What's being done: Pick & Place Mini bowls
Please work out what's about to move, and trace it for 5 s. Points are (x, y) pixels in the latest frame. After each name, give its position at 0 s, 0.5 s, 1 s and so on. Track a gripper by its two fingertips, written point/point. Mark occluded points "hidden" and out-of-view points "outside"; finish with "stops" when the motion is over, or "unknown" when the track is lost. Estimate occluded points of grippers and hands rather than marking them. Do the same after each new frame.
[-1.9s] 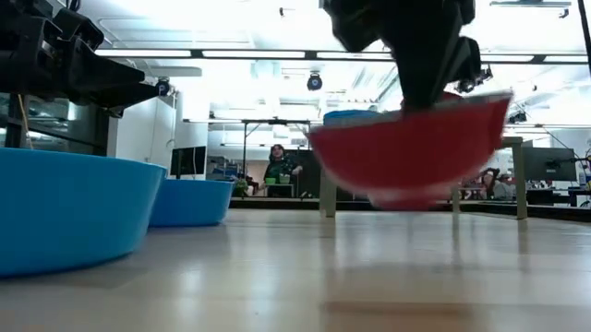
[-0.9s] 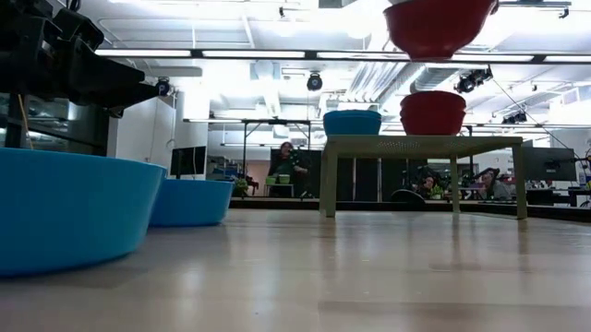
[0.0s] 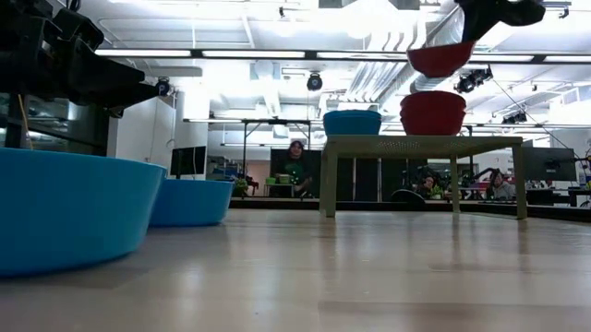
red bowl: (440, 59) (435, 73) (428, 82) (427, 96) (427, 103) (430, 103) stops
robot's right gripper: (462, 49)/(462, 49) (460, 65)/(460, 65) (452, 74)/(452, 74) (447, 88)/(447, 88) (445, 97)/(445, 97) (454, 96)/(454, 96) (457, 97)/(457, 97) (447, 93)/(455, 97) (454, 81)/(464, 86) (496, 57)/(506, 62) (563, 45)/(569, 52)

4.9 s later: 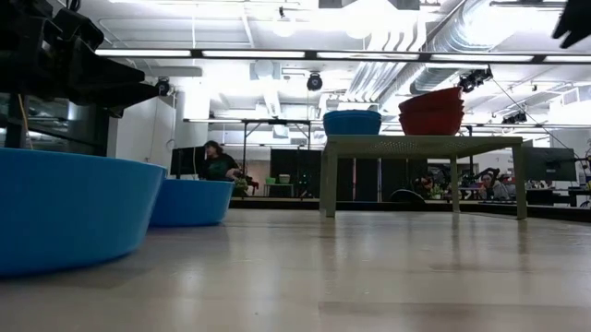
robot's left gripper: (159, 85)/(145, 72) (159, 85)/(145, 72) (159, 85)/(145, 72) (159, 85)/(146, 72) (159, 85)/(146, 72) (159, 85)/(146, 72) (159, 85)/(146, 72) (162, 80)/(153, 68) (175, 100)/(170, 89) (188, 155)/(182, 151) (193, 186)/(190, 186)
robot's right gripper: (555, 40)/(562, 47) (534, 58)/(533, 70) (509, 58)/(504, 71) (495, 67)/(489, 81) (497, 68)/(490, 83) stops

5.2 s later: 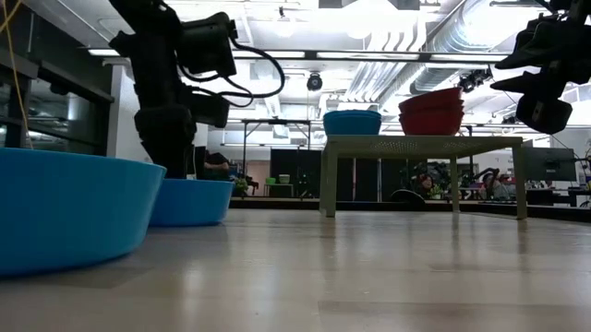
blue bowl: (186, 203) (188, 198) (190, 194) (211, 162) (262, 91) (312, 64) (337, 73) (344, 90) (345, 97) (349, 103) (348, 112)
robot's left gripper: (193, 185)/(191, 185) (184, 189)/(186, 187) (184, 188)/(184, 188) (217, 141)/(217, 141) (257, 72)/(257, 72) (299, 61)/(299, 61) (329, 69)/(329, 69) (328, 84)/(328, 84) (326, 91)/(326, 91) (329, 95)/(330, 95) (333, 92)/(340, 88)

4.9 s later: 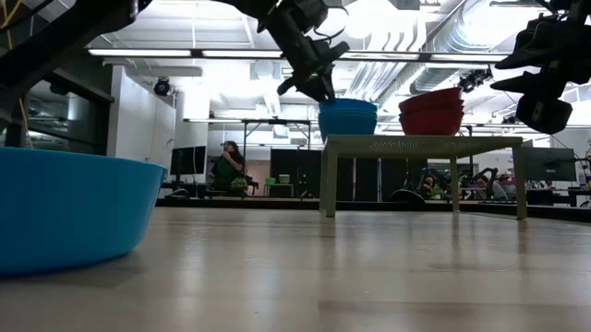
robot's left gripper: (330, 95)/(335, 92) (338, 80)/(344, 76) (346, 72)/(347, 72) (341, 81)/(341, 81) (336, 88)/(336, 88) (335, 96)/(335, 96) (319, 74)/(319, 74) (274, 57)/(274, 57) (280, 30)/(280, 30) (268, 18)/(268, 18) (193, 19)/(193, 19)

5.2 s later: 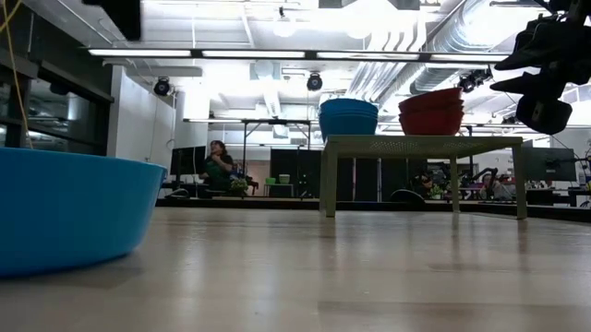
blue bowl: (70, 211) (70, 211) (70, 211) (70, 211) (70, 211) (70, 211) (70, 211) (61, 212) (190, 123) (292, 63) (313, 62)
robot's left gripper: (146, 22)/(146, 22) (90, 34)/(90, 34) outside outside outside outside outside outside (98, 110)/(99, 110) (301, 43)/(301, 43) (320, 47)/(320, 47)

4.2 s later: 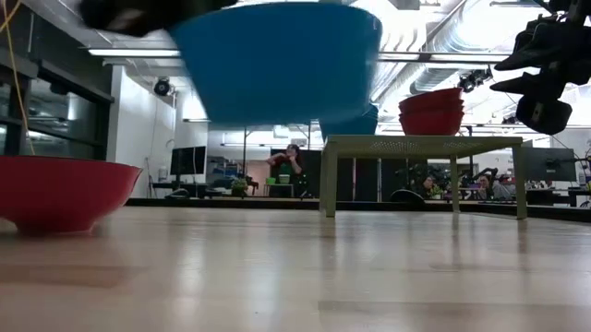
blue bowl: (279, 64) (300, 63) (322, 62) (340, 64) (344, 78) (345, 86) (347, 104) (348, 108) stops
robot's left gripper: (220, 63)/(221, 63) (321, 41)/(321, 41) (317, 54)/(317, 54) (317, 57)/(317, 57) (325, 77)/(325, 77) (323, 79)/(324, 79) (323, 79)/(326, 78) (326, 75)/(333, 70) (332, 68)/(337, 66) (340, 73)/(340, 73) (329, 85)/(329, 85)

